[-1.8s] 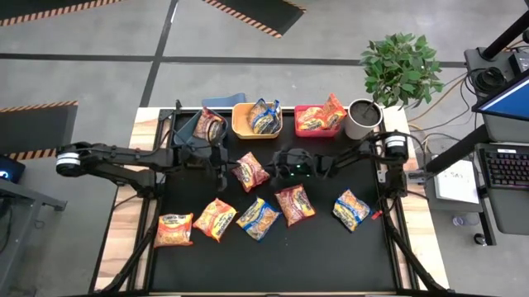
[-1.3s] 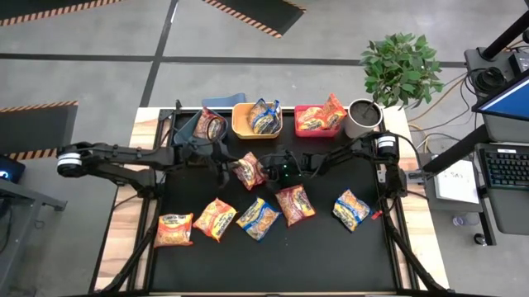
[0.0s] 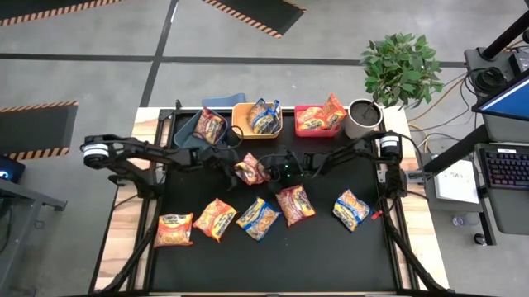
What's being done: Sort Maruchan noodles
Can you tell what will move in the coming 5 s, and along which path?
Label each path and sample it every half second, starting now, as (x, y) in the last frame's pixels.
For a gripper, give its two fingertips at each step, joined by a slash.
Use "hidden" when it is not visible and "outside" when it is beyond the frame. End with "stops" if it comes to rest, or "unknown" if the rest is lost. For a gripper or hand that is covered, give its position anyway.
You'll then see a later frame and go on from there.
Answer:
dark red noodle packet: (251, 170) (240, 163) (209, 126) hidden (208, 135) (206, 135) (202, 137) (191, 143) stops
left gripper: (236, 177)/(240, 171) (229, 167)/(231, 161) (204, 133)/(206, 127) (207, 134)/(208, 128) (210, 140)/(209, 133) (210, 141)/(208, 131) (212, 145)/(205, 127) (210, 159)/(205, 135) (213, 163)/(214, 139) (217, 184)/(224, 160) (220, 199)/(230, 175)
right gripper: (270, 181)/(264, 167) (281, 173)/(274, 153) (287, 169)/(282, 147) (287, 169)/(282, 147) (287, 169)/(282, 147) (287, 170)/(282, 148) (287, 171)/(281, 149) (286, 172)/(280, 149) (286, 176)/(280, 154) (289, 196)/(277, 174) (279, 212)/(268, 197)

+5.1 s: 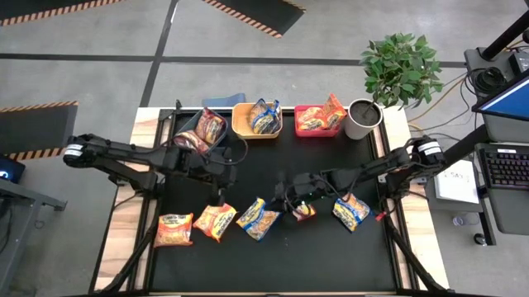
blue noodle packet: (258, 219) (256, 219) (254, 219) (253, 209) (253, 197) (252, 188) stops
left gripper: (221, 202)/(231, 177) (222, 204)/(232, 180) (224, 206)/(234, 183) (224, 206)/(235, 183) (225, 207)/(236, 184) (226, 207)/(238, 185) (228, 209)/(240, 189) (231, 211)/(243, 193) stops
right gripper: (277, 214)/(265, 202) (269, 216)/(259, 205) (260, 217)/(253, 207) (262, 208)/(255, 197) (265, 196)/(260, 184) (268, 186)/(263, 173) (270, 182)/(264, 170) (272, 179)/(264, 167) (272, 178)/(264, 166) (272, 178)/(264, 167) (272, 181)/(263, 170)

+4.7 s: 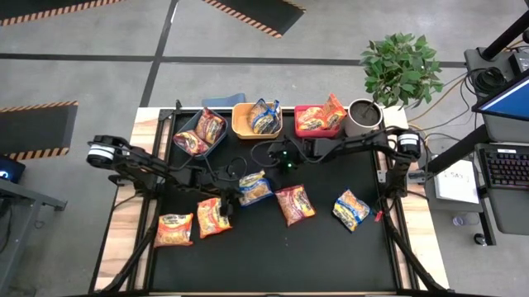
right gripper: (273, 179)/(264, 167) (271, 183)/(262, 172) (270, 187)/(260, 176) (270, 186)/(260, 175) (271, 181)/(261, 172) (271, 186)/(261, 177) (269, 191)/(257, 181) (269, 194)/(255, 184) stops

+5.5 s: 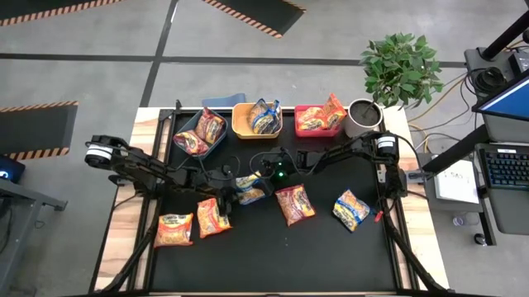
left gripper: (229, 211)/(242, 190) (229, 197)/(236, 179) (229, 166)/(226, 152) (222, 144)/(216, 133) (224, 173)/(225, 158) (226, 202)/(236, 180) (229, 207)/(239, 186) stops
right gripper: (268, 194)/(253, 186) (268, 194)/(253, 185) (268, 194)/(254, 183) (271, 172)/(260, 162) (272, 175)/(260, 165) (272, 176)/(260, 167) (269, 179)/(257, 171) (266, 184)/(253, 175) (264, 185)/(251, 178) stops

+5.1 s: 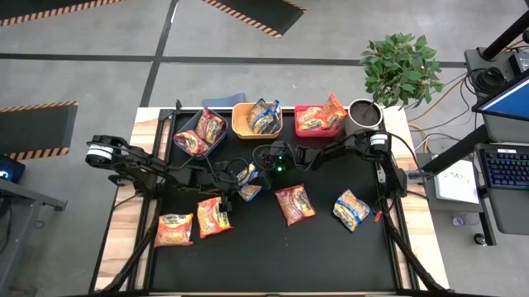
blue noodle packet: (248, 181) (248, 182) (248, 181) (245, 167) (251, 130) (254, 117) (256, 118) (256, 119) stops
left gripper: (230, 207)/(240, 186) (230, 207)/(240, 186) (226, 202)/(237, 183) (225, 169)/(225, 153) (219, 151)/(212, 145) (216, 143)/(207, 142) stops
right gripper: (264, 186)/(250, 180) (264, 186)/(250, 180) (264, 184)/(250, 177) (262, 172)/(249, 164) (257, 144)/(249, 133) (255, 131)/(250, 120) (255, 129)/(250, 119) (254, 129)/(250, 119) (254, 130)/(248, 119) (255, 130)/(247, 119) (261, 130)/(251, 117)

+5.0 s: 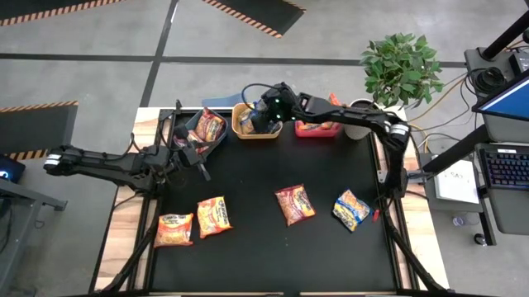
dark red noodle packet: (295, 205) (295, 205) (290, 203) (273, 195) (263, 191) (264, 191) (266, 191) (268, 190) stops
left gripper: (217, 143)/(211, 142) (222, 141)/(215, 142) (226, 141)/(218, 142) (228, 145)/(223, 144) (227, 160)/(223, 153) (232, 189)/(241, 174) (239, 201)/(250, 182) (247, 199)/(257, 185) (252, 197)/(261, 187) (259, 197)/(265, 192) (260, 197)/(266, 192)
right gripper: (262, 130)/(251, 116) (278, 177)/(267, 164) (288, 209)/(277, 194) (279, 202)/(272, 187) (275, 197)/(269, 183) (278, 195)/(272, 182) (280, 194)/(275, 182) (281, 194)/(277, 182) (282, 194)/(278, 182) (283, 196)/(278, 181) (286, 201)/(281, 178)

